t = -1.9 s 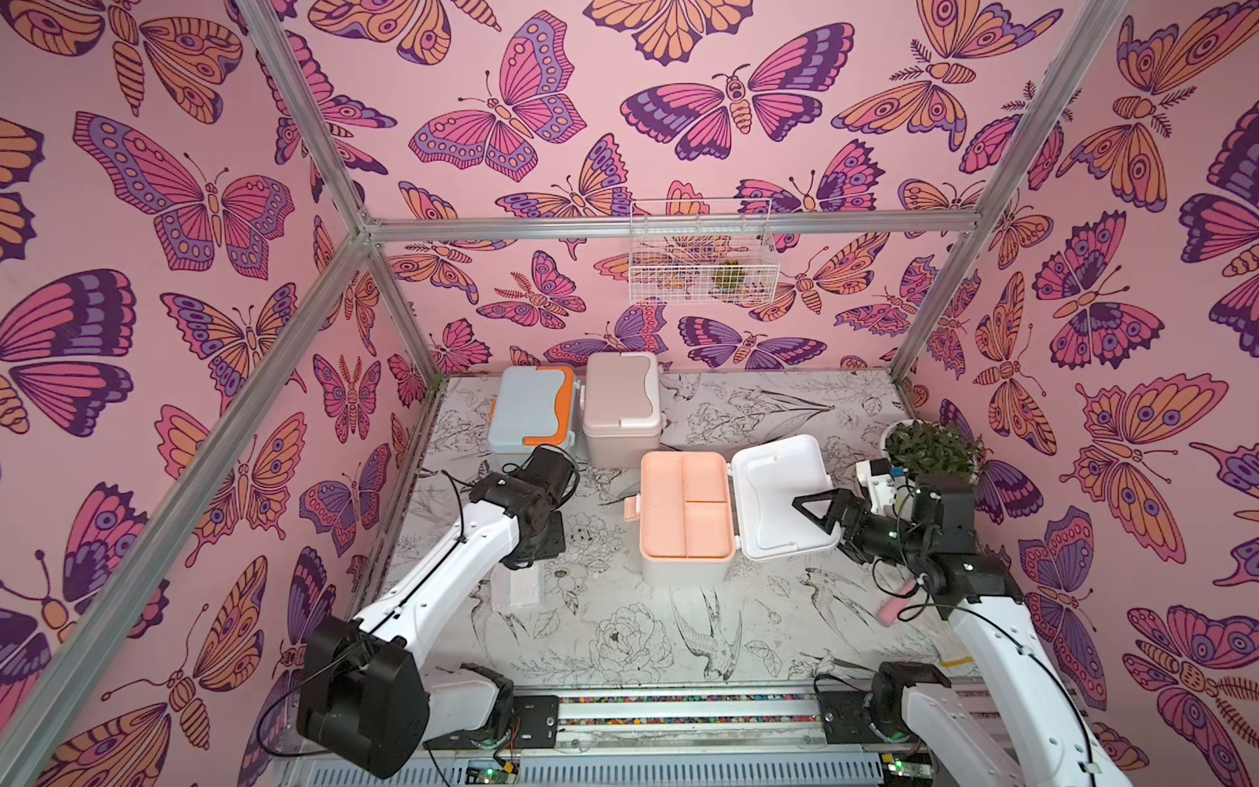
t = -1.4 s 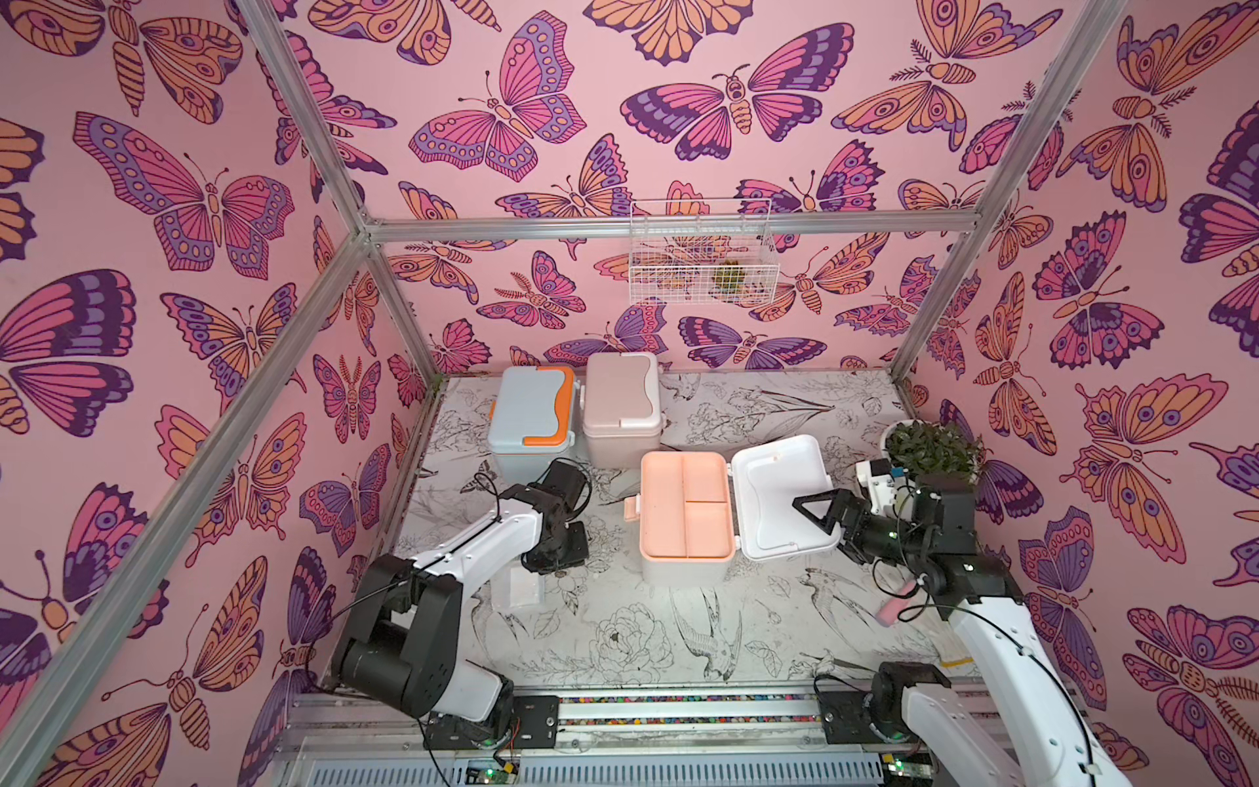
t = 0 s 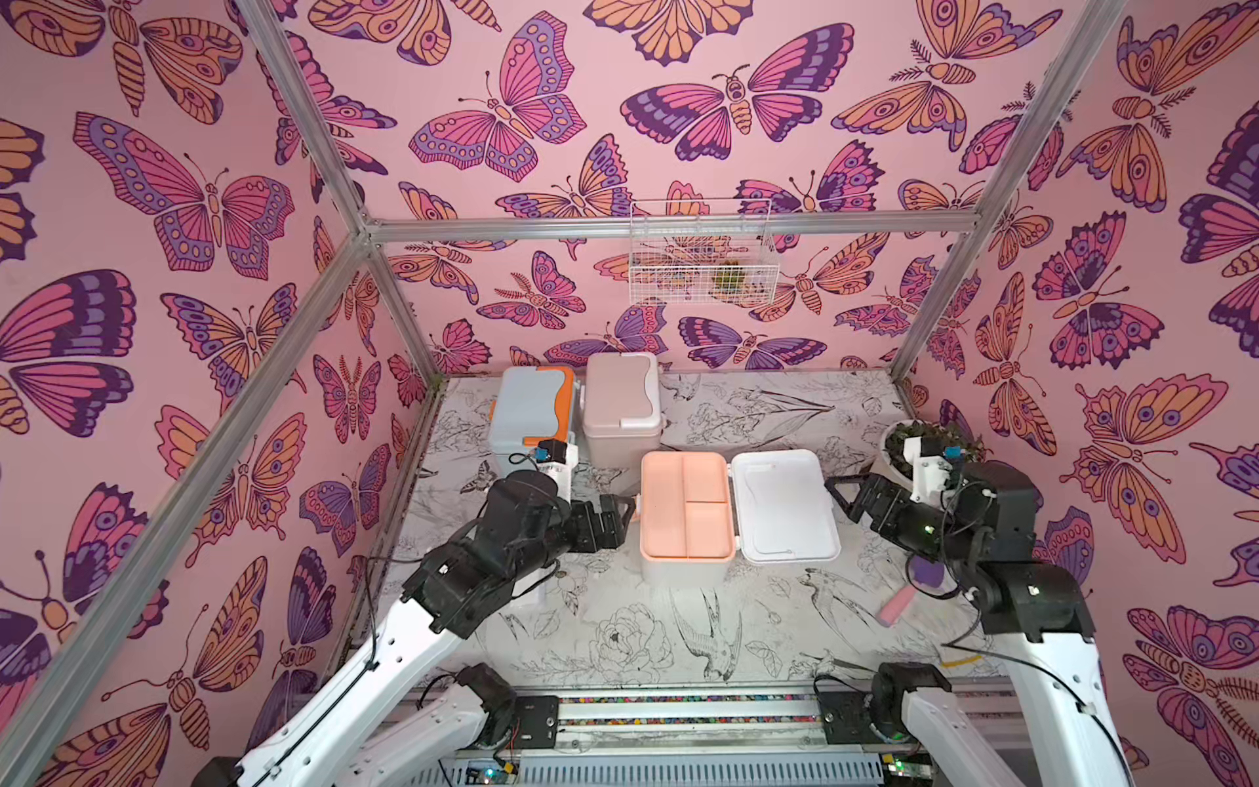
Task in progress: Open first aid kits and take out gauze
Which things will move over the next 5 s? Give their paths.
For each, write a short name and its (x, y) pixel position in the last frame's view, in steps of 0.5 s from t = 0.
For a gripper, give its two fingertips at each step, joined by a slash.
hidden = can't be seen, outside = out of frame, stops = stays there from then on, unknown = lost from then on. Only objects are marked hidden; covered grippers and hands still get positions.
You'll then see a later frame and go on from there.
peach divided tray: (687, 506) (687, 506) (687, 506) (684, 506) (681, 506) (683, 504) (679, 494) (741, 488) (819, 483) (797, 478) (686, 481)
robot's left gripper: (583, 505)/(633, 502) (593, 522)/(639, 521) (592, 516)/(636, 520) (600, 513)/(643, 519) (608, 514)/(650, 522) (618, 517)/(657, 526) (621, 521)/(657, 524) (600, 521)/(636, 517) (592, 499)/(624, 514) (594, 502)/(631, 512) (570, 526)/(614, 517)
robot's right gripper: (831, 481)/(865, 502) (725, 508)/(768, 504) (675, 517)/(704, 515) (658, 511)/(677, 511) (672, 520)/(679, 520) (678, 521)/(679, 521) (683, 510)/(684, 510) (692, 504)/(693, 503) (821, 492)/(822, 492) (799, 488)/(800, 488) (679, 503)/(680, 503)

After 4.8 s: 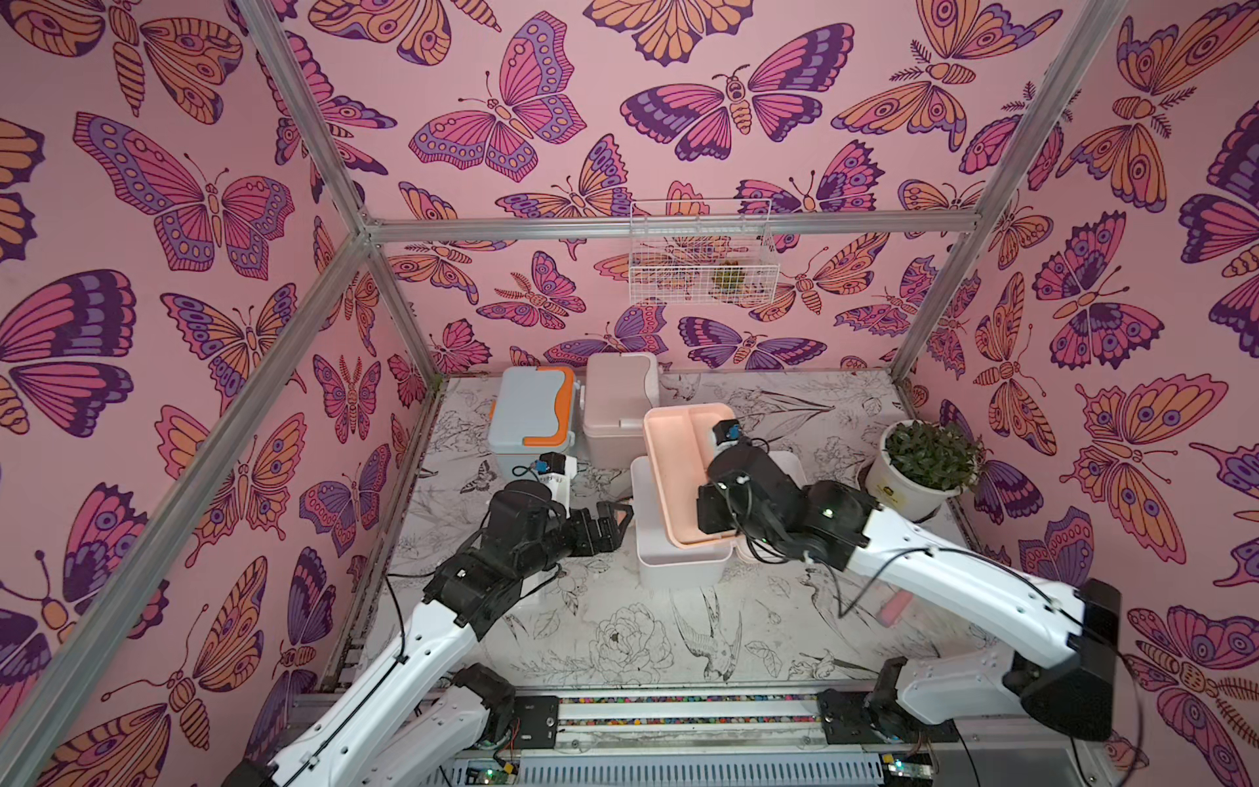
peach divided tray: (694, 474) (673, 492) (679, 500) (685, 504) (687, 506) (682, 509) (681, 510) (681, 510) (682, 508) (683, 506) (697, 512)
robot's left gripper: (587, 514)/(631, 509) (564, 531)/(607, 522) (565, 537)/(607, 527) (566, 538)/(608, 528) (567, 539)/(609, 528) (568, 539)/(610, 528) (579, 538)/(620, 528) (609, 540)/(648, 532) (637, 542)/(675, 535) (644, 544)/(682, 537) (656, 547)/(694, 543)
robot's right gripper: (701, 489)/(702, 489) (667, 508)/(668, 508) (673, 516)/(674, 516) (675, 520)/(676, 520) (686, 521)/(686, 521) (673, 529)/(674, 529) (678, 512)/(734, 511) (791, 515)/(839, 537) (764, 508)/(794, 531) (781, 486)/(811, 505) (788, 485)/(818, 504)

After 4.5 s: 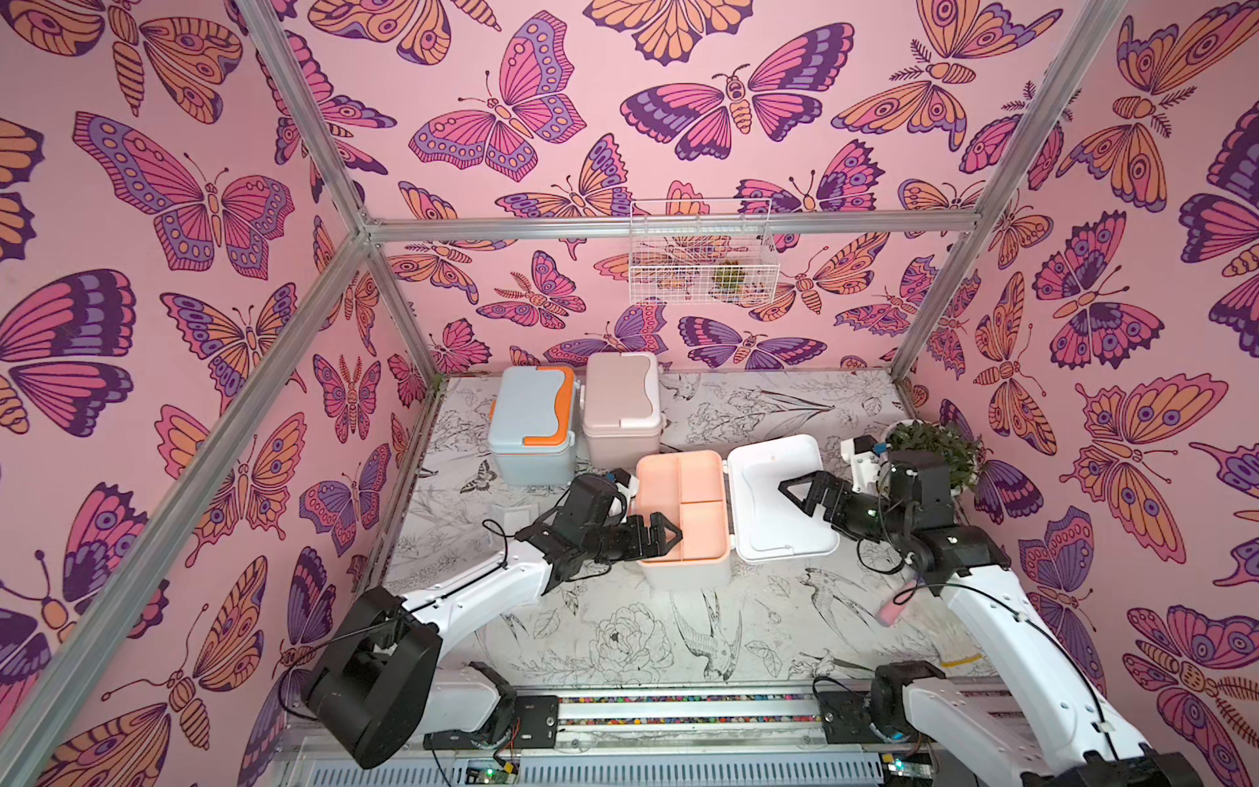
peach divided tray: (683, 506) (697, 512) (709, 518) (712, 521) hidden hidden hidden hidden hidden hidden hidden
robot's left gripper: (644, 544)/(682, 537) (656, 547)/(694, 543) (665, 547)/(701, 545) (611, 547)/(649, 540) (596, 534)/(636, 523) (625, 516)/(643, 494) (652, 520)/(661, 498) (663, 524)/(670, 505) stops
robot's right gripper: (781, 486)/(811, 505) (788, 485)/(818, 504) (751, 496)/(777, 508) (715, 507)/(748, 515) (713, 503)/(753, 505) (681, 503)/(704, 496) (692, 520)/(710, 513) stops

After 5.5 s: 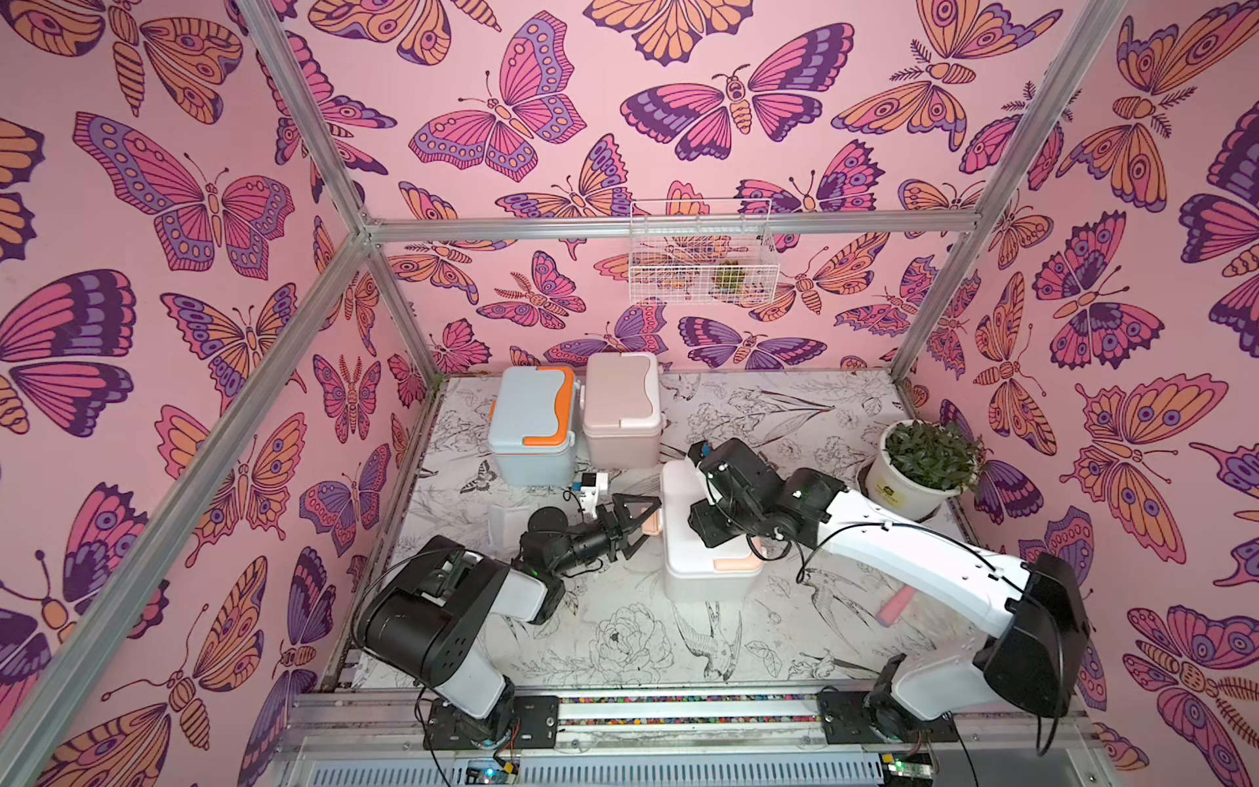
white first aid box with hinged lid: (712, 527) (712, 527) (712, 527) (712, 527) (712, 527) (712, 527) (712, 527) (713, 527) (721, 528) (745, 529) (757, 529)
robot's left gripper: (657, 525)/(661, 503) (650, 528)/(653, 506) (643, 534)/(649, 513) (628, 518)/(651, 501) (644, 521)/(666, 501) (655, 518)/(678, 500) (653, 517)/(678, 501) (653, 516)/(683, 501) (665, 523)/(697, 509) (704, 527)/(738, 516) (668, 507)/(704, 503)
robot's right gripper: (687, 522)/(704, 515) (685, 521)/(702, 515) (685, 521)/(702, 515) (685, 521)/(702, 515) (685, 522)/(702, 515) (685, 522)/(702, 515) (697, 531)/(719, 523) (713, 533)/(741, 523) (712, 529)/(740, 519) (742, 530)/(790, 516) (751, 540)/(802, 524)

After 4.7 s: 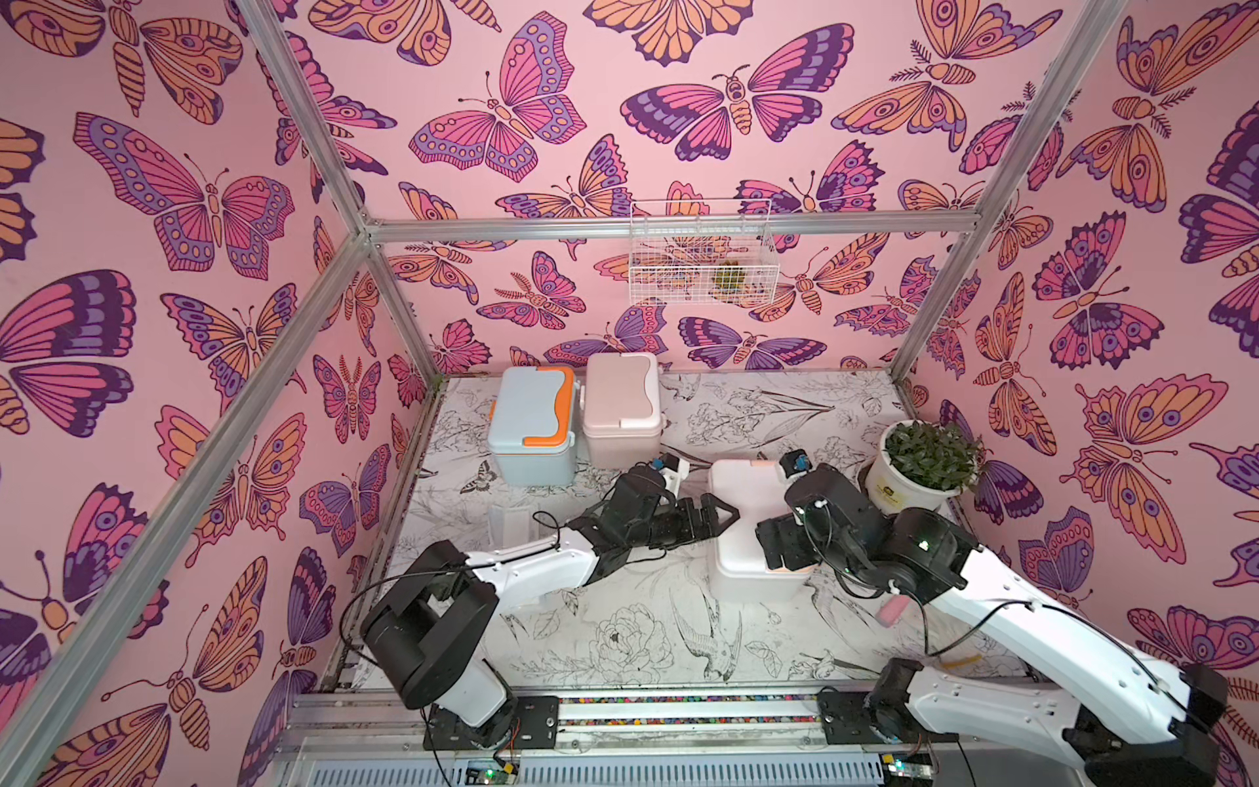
white first aid box with hinged lid: (757, 529) (757, 528) (772, 519) (800, 507) (811, 508) stops
robot's left gripper: (706, 525)/(739, 515) (630, 511)/(670, 511) (590, 533)/(636, 532) (606, 525)/(653, 521) (598, 520)/(644, 513) (582, 520)/(632, 512) (611, 556)/(661, 555) (592, 509)/(643, 508) (534, 446)/(582, 430) (574, 411)/(617, 399) (597, 415)/(639, 405)
robot's right gripper: (756, 531)/(807, 518) (728, 554)/(777, 533) (711, 530)/(757, 509) (761, 505)/(807, 491) (752, 519)/(803, 504) (745, 514)/(795, 497) (752, 521)/(806, 505) (707, 472)/(760, 465) (651, 431)/(697, 432) (648, 404)/(685, 414) (638, 405)/(667, 414)

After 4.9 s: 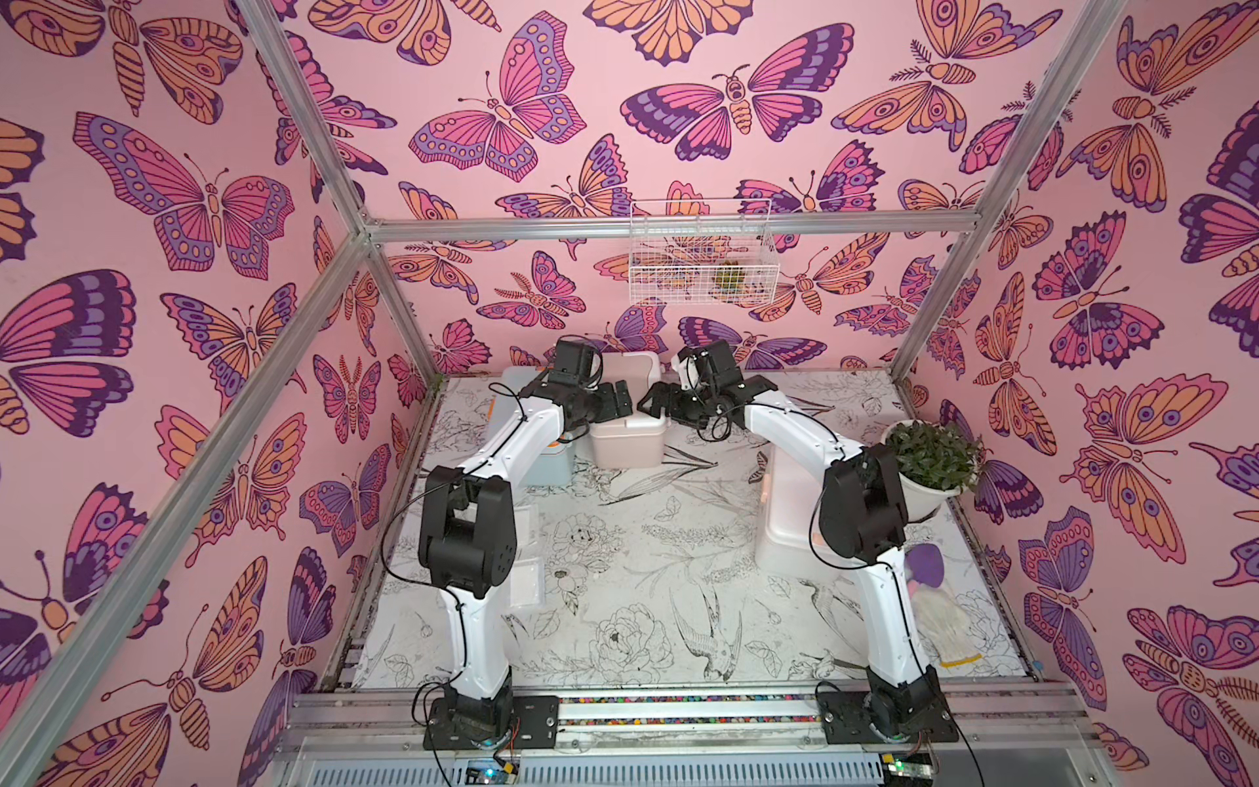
white first aid box with hinged lid: (811, 508) (811, 508) (811, 508) (822, 509) (834, 511) stops
pink first aid box with white handle: (627, 407) (639, 433) (649, 459) (658, 466) (661, 466) (663, 469) (678, 497) (695, 530) stops
robot's left gripper: (592, 414)/(634, 403) (607, 432)/(650, 422) (611, 479)/(657, 472) (608, 486)/(653, 478) (602, 463)/(644, 451) (615, 460)/(654, 445) (630, 502)/(671, 490) (641, 533)/(681, 524) (627, 516)/(648, 494) (652, 511)/(658, 487) (651, 523)/(655, 500)
robot's right gripper: (639, 405)/(670, 415) (652, 417)/(677, 425) (657, 483)/(687, 486) (681, 508)/(724, 508) (717, 495)/(760, 500) (664, 450)/(696, 454) (679, 488)/(709, 489) (707, 532)/(748, 529) (698, 506)/(741, 494) (697, 521)/(737, 510) (697, 519)/(737, 509)

